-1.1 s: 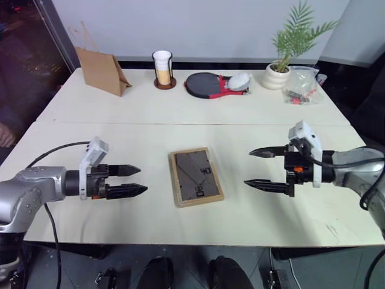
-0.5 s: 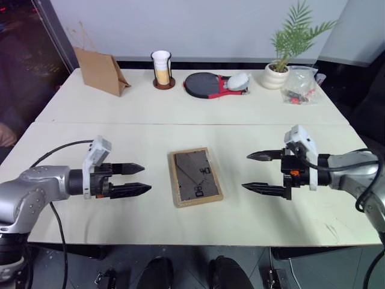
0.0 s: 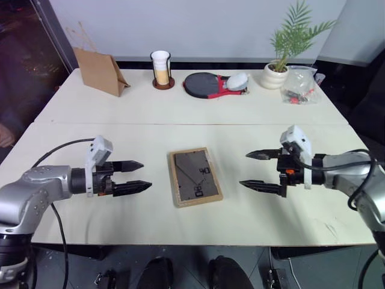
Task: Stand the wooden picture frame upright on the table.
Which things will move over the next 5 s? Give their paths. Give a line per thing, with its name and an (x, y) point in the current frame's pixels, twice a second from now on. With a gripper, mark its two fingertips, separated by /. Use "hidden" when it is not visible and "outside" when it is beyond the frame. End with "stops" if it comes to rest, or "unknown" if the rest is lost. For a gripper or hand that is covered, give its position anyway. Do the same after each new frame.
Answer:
wooden picture frame: (196, 177) (196, 177) (192, 176) (186, 177) (186, 177) (185, 177) (179, 175) (178, 173) (180, 167) (185, 170) (189, 173)
left gripper: (144, 166)/(152, 184) (164, 183)/(165, 184) (168, 189)/(170, 191) (162, 190)/(164, 191) (157, 179)/(158, 182) (171, 174)/(166, 177) (174, 185)/(168, 188) (173, 184)/(170, 187) (172, 181)/(169, 184) (176, 185)/(173, 188) (180, 189)/(176, 192)
right gripper: (245, 155)/(239, 182) (232, 176)/(232, 178) (215, 184)/(215, 186) (209, 188)/(209, 190) (226, 182)/(225, 183) (215, 186)/(215, 187) (201, 186)/(201, 188) (202, 186)/(202, 188) (221, 174)/(221, 175) (200, 155)/(195, 167) (183, 138)/(174, 161)

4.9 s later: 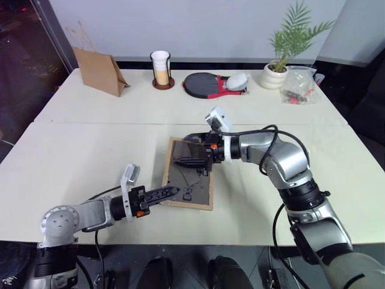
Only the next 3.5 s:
wooden picture frame: (189, 173) (188, 171) (182, 165) (184, 164) (186, 164) (185, 166) (191, 121) (191, 139)
left gripper: (180, 189)/(176, 192) (179, 187)/(176, 190) (174, 181)/(171, 184) (175, 181)/(172, 184) (177, 181)/(173, 184) (148, 181)/(158, 187) (136, 155)/(147, 172) (145, 155)/(156, 173)
right gripper: (182, 139)/(173, 161) (183, 134)/(175, 161) (225, 117)/(215, 148) (216, 125)/(209, 140) (195, 143)/(191, 138) (196, 147)/(192, 144) (196, 146)/(194, 149) (197, 160)/(194, 163)

